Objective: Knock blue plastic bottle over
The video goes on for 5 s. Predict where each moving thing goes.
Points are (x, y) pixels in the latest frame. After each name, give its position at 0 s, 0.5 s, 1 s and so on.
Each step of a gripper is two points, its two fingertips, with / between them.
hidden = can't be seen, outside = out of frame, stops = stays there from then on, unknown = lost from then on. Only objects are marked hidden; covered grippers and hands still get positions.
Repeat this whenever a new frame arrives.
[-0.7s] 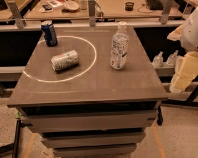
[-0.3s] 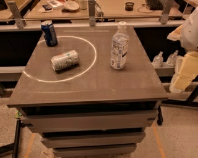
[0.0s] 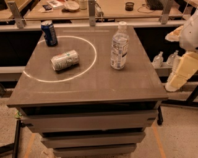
clear plastic bottle with white cap: (120, 48) (120, 48) (120, 48) (120, 48) (120, 48) (120, 48) (120, 48) (120, 48) (118, 48) (115, 47) (115, 41)
robot gripper with yellow fingers: (168, 89)/(166, 38) (156, 86)/(158, 44) (150, 84)/(155, 46) (147, 82)/(154, 46) (144, 80)/(153, 46) (133, 75)/(144, 43) (122, 71)/(136, 40) (114, 67)/(127, 37) (108, 60)/(121, 37) (105, 53)/(117, 38) (106, 47)/(115, 32)

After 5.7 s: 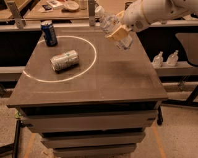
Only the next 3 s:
clear plastic bottle with white cap: (115, 30) (124, 34) (125, 40) (119, 46) (114, 49) (112, 52) (112, 53)
robot gripper with yellow fingers: (107, 38)/(112, 20) (117, 43)/(119, 24) (120, 50)/(118, 31) (117, 56)/(111, 38) (113, 59)/(105, 42) (112, 62)/(104, 46) (110, 64)/(103, 47)

